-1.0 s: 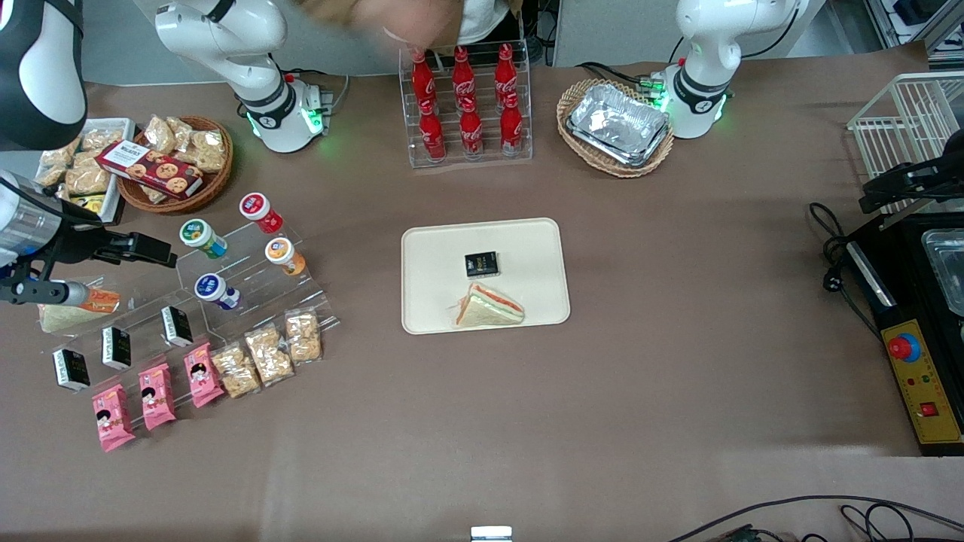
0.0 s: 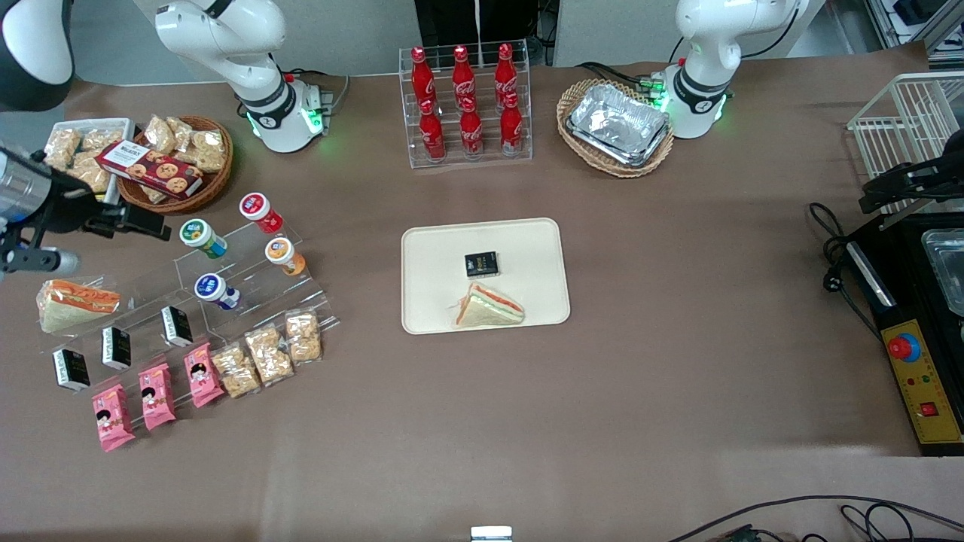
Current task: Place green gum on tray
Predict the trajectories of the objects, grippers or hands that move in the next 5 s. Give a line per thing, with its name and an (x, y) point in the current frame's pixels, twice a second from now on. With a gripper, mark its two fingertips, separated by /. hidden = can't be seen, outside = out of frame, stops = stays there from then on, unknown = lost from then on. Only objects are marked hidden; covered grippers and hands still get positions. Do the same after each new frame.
green gum bottle: (202, 238) (202, 238) (202, 238) (202, 238) (200, 238) (179, 234) (158, 216) (266, 204) (372, 221) (411, 237) (423, 247)
gripper: (116, 234)/(167, 236) (137, 222)/(185, 218) (158, 235)/(201, 228) (178, 237)/(218, 230) (188, 239)/(212, 234) (159, 231)/(186, 225) (122, 209)/(153, 203) (245, 186)/(276, 185) (355, 208)/(383, 208) (398, 229)/(423, 230) (412, 245)/(436, 246)

